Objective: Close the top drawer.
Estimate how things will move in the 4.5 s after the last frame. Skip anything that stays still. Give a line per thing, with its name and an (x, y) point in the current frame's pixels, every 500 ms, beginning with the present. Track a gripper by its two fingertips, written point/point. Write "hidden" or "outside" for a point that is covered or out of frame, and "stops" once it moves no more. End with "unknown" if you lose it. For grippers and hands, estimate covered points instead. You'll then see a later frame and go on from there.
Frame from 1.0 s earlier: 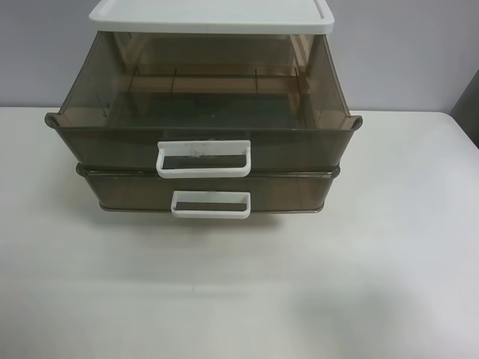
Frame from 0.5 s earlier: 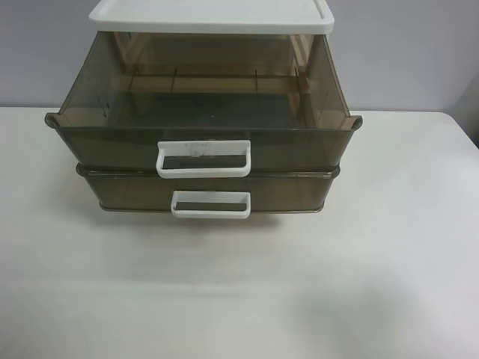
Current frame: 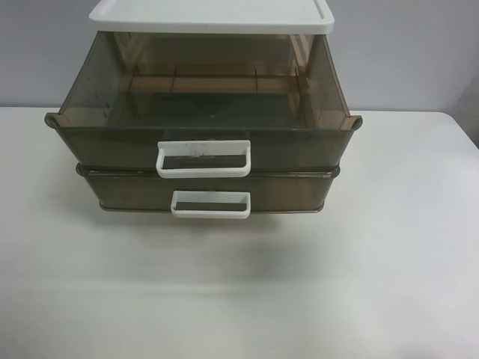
translucent brown drawer with white handle: (205, 104) (205, 104) (205, 104) (206, 100) (211, 83) (212, 68) (214, 60) stops
black robot gripper: outside (269, 138)/(286, 156) outside (144, 294)/(151, 296) (169, 213)/(178, 219) (170, 161)/(178, 166) (182, 135)/(188, 139) (184, 123)/(189, 126) outside outside

